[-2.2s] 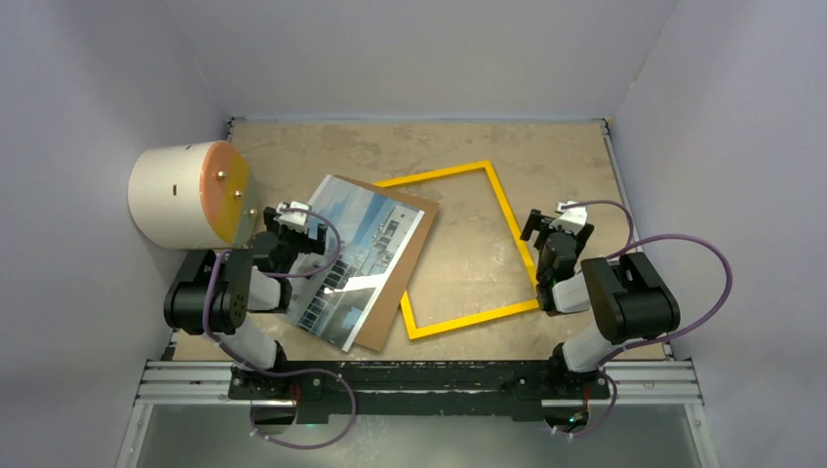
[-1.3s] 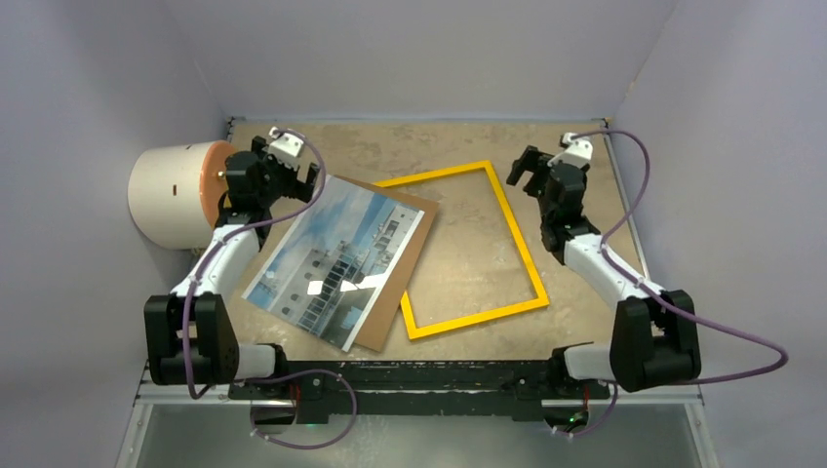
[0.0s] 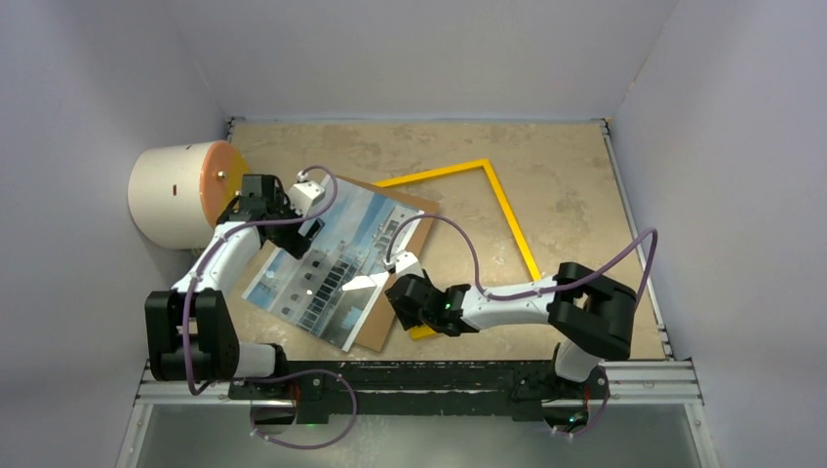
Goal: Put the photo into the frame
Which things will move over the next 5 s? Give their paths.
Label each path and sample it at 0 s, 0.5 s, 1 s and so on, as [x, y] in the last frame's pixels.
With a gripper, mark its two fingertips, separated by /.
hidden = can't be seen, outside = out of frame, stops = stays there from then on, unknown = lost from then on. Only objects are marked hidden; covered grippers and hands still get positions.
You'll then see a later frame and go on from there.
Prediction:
yellow wooden picture frame: [454, 246] [462, 232] [474, 221] [486, 224] [480, 215] [483, 217] [494, 221] [507, 225] stops
photo of a building: [337, 259] [335, 255] [335, 250] [344, 243] [345, 225] stops
brown backing board: [355, 259] [353, 254] [354, 248] [363, 240] [362, 223] stops
clear plastic sheet: [337, 259] [335, 255] [335, 250] [344, 243] [345, 226] stops
robot's left gripper: [281, 226]/[309, 248] [291, 232]/[318, 257] [289, 231]/[316, 256] [288, 231]/[315, 256] [289, 231]/[316, 256] [368, 234]/[387, 266] [381, 241]/[402, 270] [384, 231]/[407, 258] [344, 194]/[374, 213] [313, 178]/[347, 197] [302, 182]/[337, 203]
robot's right gripper: [403, 311]/[420, 301] [413, 290]/[419, 288] [420, 271]/[427, 271] [423, 266]/[430, 267] [412, 250]/[418, 251] [414, 255]/[420, 256] [422, 255]/[428, 257] [438, 256]/[444, 258] [432, 260]/[454, 265] [439, 236]/[466, 239] [449, 227]/[455, 227]

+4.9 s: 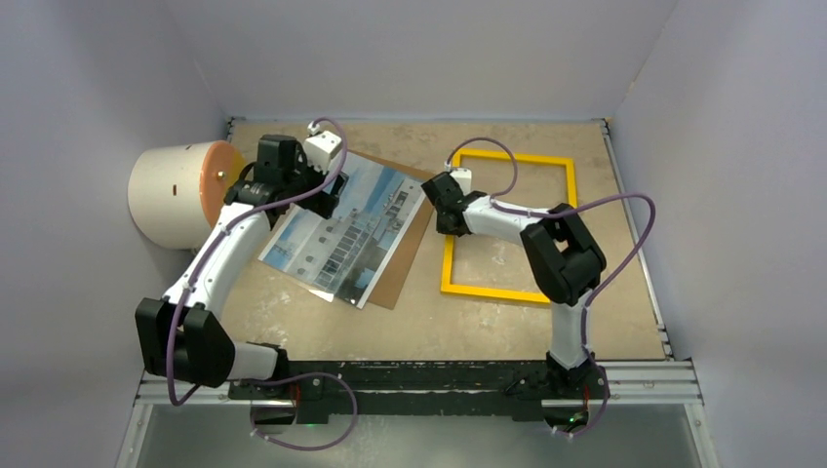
yellow wooden picture frame: [509, 226] [489, 206] [421, 181] [385, 186] [397, 205] [422, 222] [436, 225] [429, 240] [429, 240] [433, 240] [461, 235]
robot's left gripper: [304, 182]/[338, 202] [304, 187]/[337, 208] [303, 185]/[337, 206] [299, 183]/[334, 204] [292, 190]/[327, 211] [288, 220]/[317, 242] [288, 214]/[315, 239] [287, 213]/[313, 239] [276, 211]/[307, 233] [265, 220]/[299, 237] [265, 224]/[297, 242]
robot's right gripper: [450, 227]/[454, 227] [434, 188]/[440, 190] [398, 156]/[401, 160] [375, 156]/[375, 160] [423, 161]/[420, 177] [454, 206]/[459, 221] [476, 227]/[491, 233] [494, 241]/[510, 246] [385, 223]/[412, 222] [367, 238]/[382, 235] [401, 238]/[404, 237]

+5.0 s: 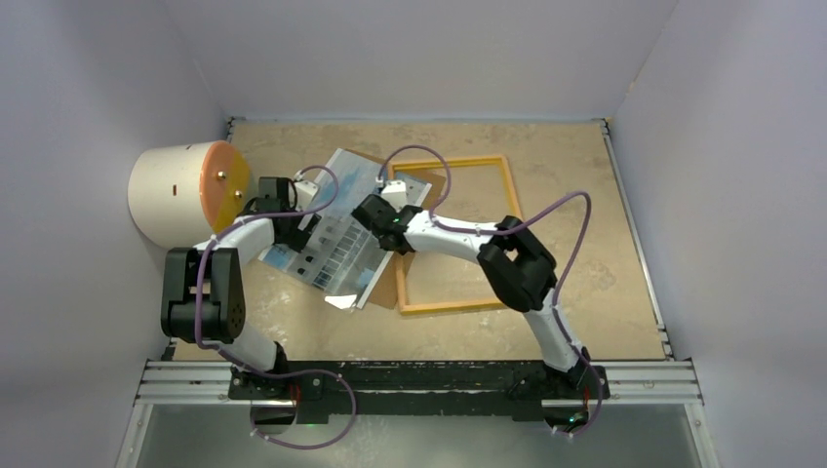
yellow wooden picture frame: [459, 234] [497, 245] [513, 248] [504, 244] stops
robot's left gripper: [265, 224]/[297, 242] [264, 223]/[297, 241] [266, 224]/[298, 243] [259, 171]/[294, 188] [254, 172]/[287, 186] [261, 181]/[293, 195] [269, 195]/[301, 211] [277, 204]/[305, 221] [284, 202]/[308, 219] stops
robot's right gripper: [397, 238]/[401, 237] [441, 242]/[445, 242] [448, 244]/[451, 244] [424, 226]/[449, 226] [400, 240]/[431, 245] [391, 225]/[420, 235] [389, 216]/[415, 231] [389, 214]/[410, 230] [389, 216]/[409, 229] [384, 216]/[407, 224] [370, 201]/[386, 211]

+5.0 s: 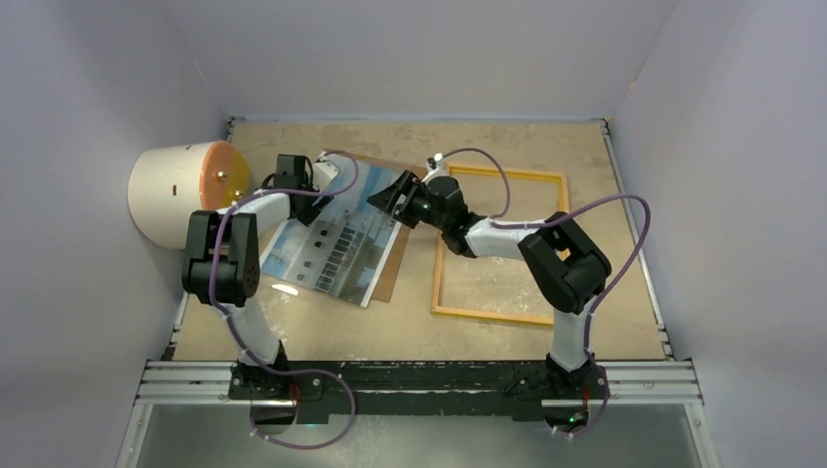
yellow wooden picture frame: [504, 244] [504, 244] [504, 244] [504, 244] [504, 244] [497, 246] [483, 250] [472, 255] stops
clear plastic sheet: [335, 229] [347, 225] [486, 176] [540, 177] [544, 176] [543, 175] [533, 175] [516, 176] [487, 192] [455, 234] [455, 245]
robot's left gripper: [287, 199]/[309, 218] [282, 200]/[307, 224] [338, 185]/[362, 214] [409, 215]/[431, 242] [427, 227]/[445, 245] [422, 230]/[437, 249] [409, 228]/[423, 250] [386, 217]/[405, 246] [325, 151]/[357, 175] [322, 189]/[350, 212] [341, 219]/[362, 247]
robot's right gripper: [368, 200]/[384, 211] [384, 212]/[384, 212] [518, 159]/[518, 159] [575, 163]/[575, 163] [581, 162]/[581, 162] [574, 158]/[574, 158] [562, 154]/[562, 154] [537, 159]/[537, 159] [500, 162]/[500, 162] [485, 229]/[485, 229] [485, 239]/[508, 254]

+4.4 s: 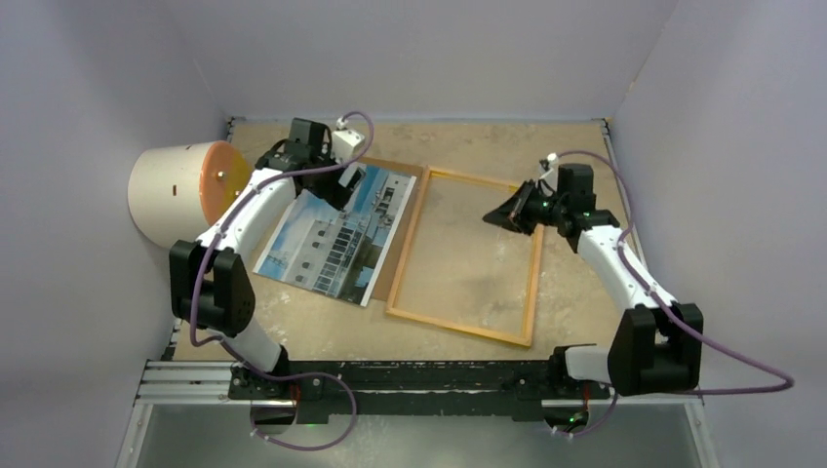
clear plastic sheet: [455, 233] [455, 244] [456, 255] [456, 260] [454, 259] [447, 257] [453, 257] [461, 254] [465, 253] stops
robot's left gripper: [318, 179]/[348, 201] [341, 220]/[362, 248] [339, 221]/[360, 250] [343, 226]/[364, 254] [354, 233]/[374, 261] [359, 233]/[377, 262] [361, 233]/[379, 262] [365, 220]/[384, 250] stops
robot's right gripper: [484, 217]/[484, 217] [486, 239]/[505, 252] [494, 235]/[522, 251] [489, 272]/[515, 290] [482, 277]/[504, 296] [474, 276]/[489, 295] [476, 270]/[481, 279] [495, 263]/[495, 263] [505, 266]/[505, 266] [507, 266]/[507, 266] [513, 264]/[513, 264]

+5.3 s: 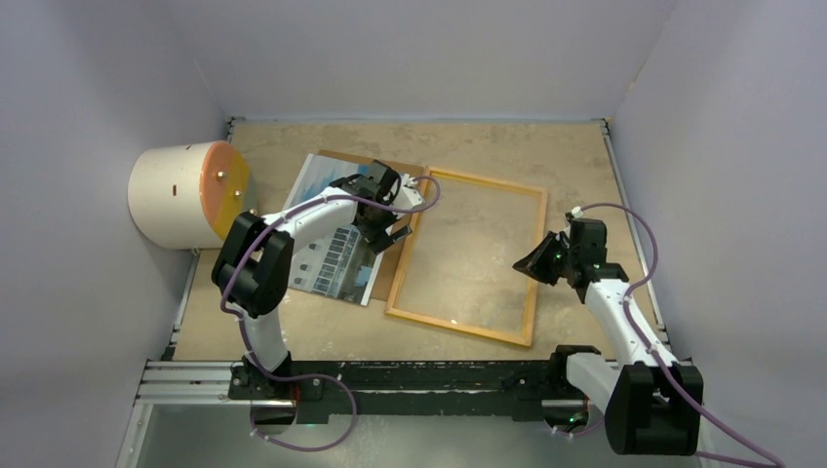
clear plastic sheet: [470, 252] [468, 247] [464, 244] [463, 244] [463, 244] [463, 246] [463, 250] [465, 254] [463, 249] [459, 242] [454, 240]
robot's left gripper: [363, 219]/[382, 249] [369, 227]/[386, 256] [377, 230]/[394, 258] stops
robot's right gripper: [515, 265]/[515, 265] [509, 251]/[509, 251] [500, 240]/[500, 240] [497, 239]/[497, 239] [498, 238]/[498, 238] [499, 243]/[499, 243] [501, 253]/[501, 253] [504, 262]/[504, 262] [500, 253]/[500, 253] [496, 238]/[496, 238] [486, 234]/[486, 234]

